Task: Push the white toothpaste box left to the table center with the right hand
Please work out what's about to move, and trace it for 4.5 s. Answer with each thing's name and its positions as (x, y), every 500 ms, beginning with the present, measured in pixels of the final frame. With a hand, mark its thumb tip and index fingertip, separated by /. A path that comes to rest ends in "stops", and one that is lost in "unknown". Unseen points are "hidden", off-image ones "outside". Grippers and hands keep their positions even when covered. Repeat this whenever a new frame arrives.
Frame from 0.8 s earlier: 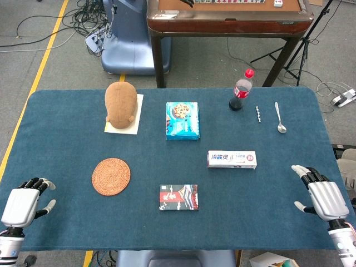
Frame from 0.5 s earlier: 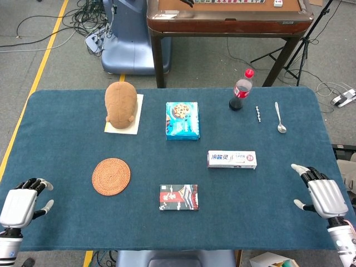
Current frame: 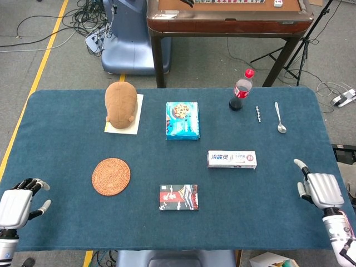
white toothpaste box: (232, 159) (232, 159) (232, 159) (232, 159) (225, 159) (211, 160) (195, 160) (181, 160) stops
left robot hand: (50, 201)/(49, 189) (50, 202)/(49, 189) (49, 202)/(49, 189) (48, 202)/(48, 189) (47, 201)/(46, 189) (43, 200)/(42, 187) (40, 200)/(39, 186) (38, 199)/(37, 186) (41, 200)/(39, 187) (44, 200)/(43, 187)
right robot hand: (299, 184)/(295, 161) (292, 176)/(286, 160) (281, 173)/(274, 159) (269, 172)/(262, 159) (257, 170)/(251, 158) (244, 171)/(236, 159) (228, 171)/(220, 159) (215, 171)/(206, 160) (237, 175)/(229, 159) (273, 188)/(267, 167)

